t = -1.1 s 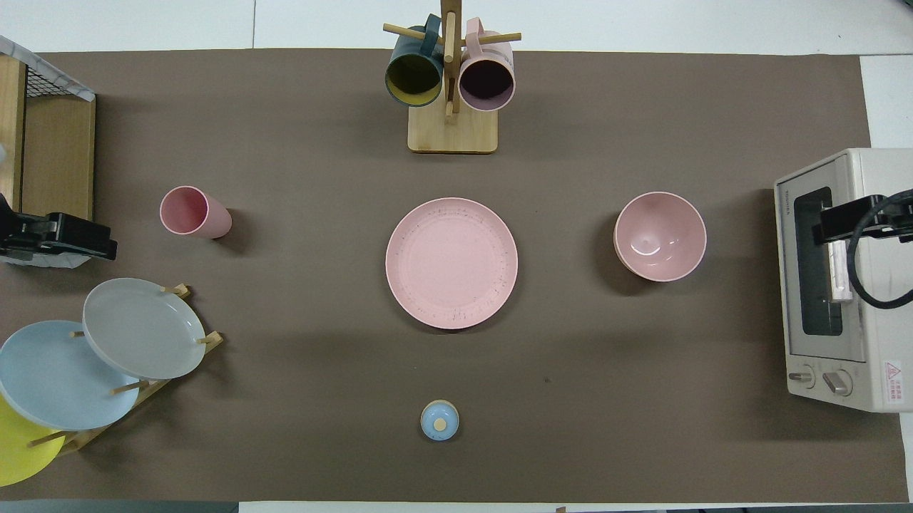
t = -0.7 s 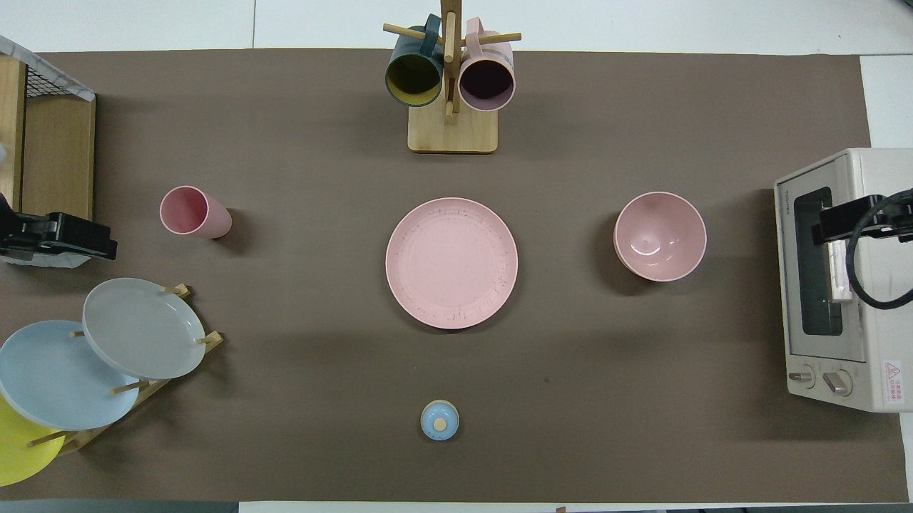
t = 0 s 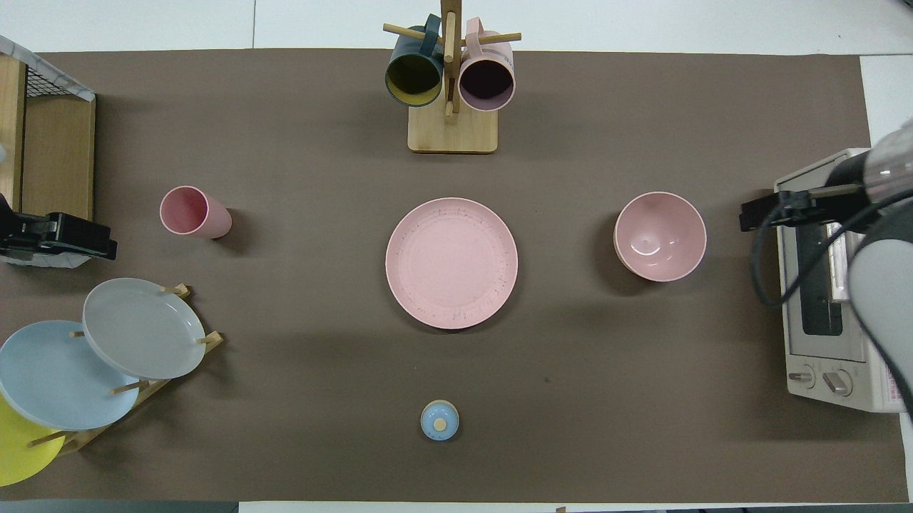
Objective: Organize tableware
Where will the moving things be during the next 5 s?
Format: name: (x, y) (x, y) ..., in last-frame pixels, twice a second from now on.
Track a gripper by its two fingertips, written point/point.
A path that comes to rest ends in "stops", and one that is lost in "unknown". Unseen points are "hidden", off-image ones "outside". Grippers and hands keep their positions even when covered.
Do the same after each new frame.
pink bowl: (659, 237) (659, 237) hidden hidden (619, 228) (483, 247) (461, 256) hidden hidden (454, 259) (454, 259)
pink cup: (195, 212) (195, 212) (195, 212) (195, 212) (195, 212) (195, 212) (195, 212) (195, 212) (195, 212) (197, 211) (250, 209)
robot's left gripper: (106, 249)/(28, 250) (106, 249)/(28, 250) (106, 249)/(28, 250) (106, 249)/(28, 250) (107, 240)/(29, 242) (186, 194)/(126, 201) (213, 186)/(158, 195) (231, 199)/(178, 210) (229, 210)/(205, 215) (213, 200)/(210, 200) (329, 192)/(326, 194)
robot's right gripper: (819, 216)/(747, 222) (664, 200)/(609, 207) (636, 227)/(587, 232) (618, 242)/(603, 243) (555, 222)/(553, 222) (438, 248)/(435, 248) (414, 260)/(412, 260) (442, 243)/(410, 242) (597, 192)/(527, 188) (791, 223)/(711, 222) (835, 240)/(757, 239)

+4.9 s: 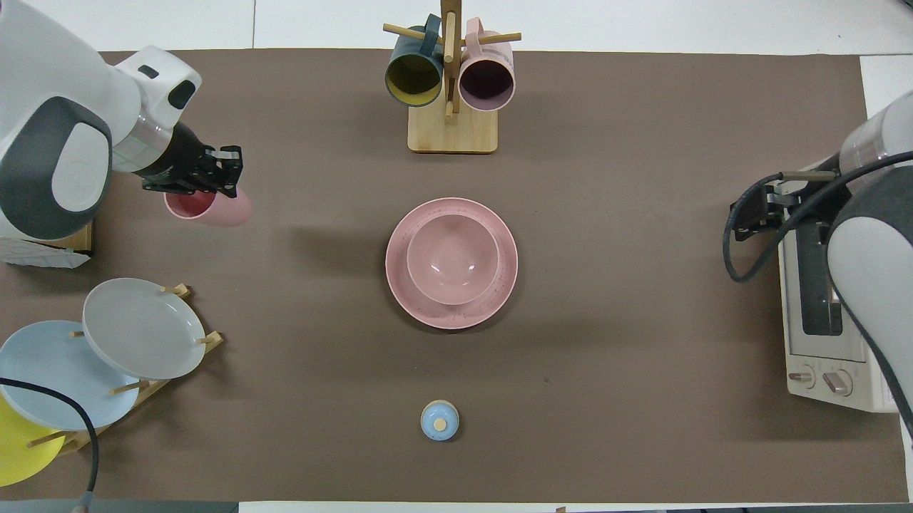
pink cup: (207, 200) (417, 244) (447, 251) hidden hidden hidden (455, 261) stops
robot's left gripper: (291, 187)/(288, 188) (435, 229)/(433, 231) (467, 234)/(464, 235) (469, 245)/(467, 246) (469, 248)/(466, 250) (475, 249)/(465, 254) (414, 195)/(358, 226) (190, 184)/(117, 209) (130, 238)/(56, 252) (113, 259)/(32, 270) (116, 263)/(36, 274)
robot's right gripper: (834, 234)/(755, 233) (851, 242)/(777, 240) (858, 241)/(784, 239) (869, 229)/(795, 225) (892, 227)/(819, 219) (878, 226)/(804, 221) (879, 224)/(802, 223) stops

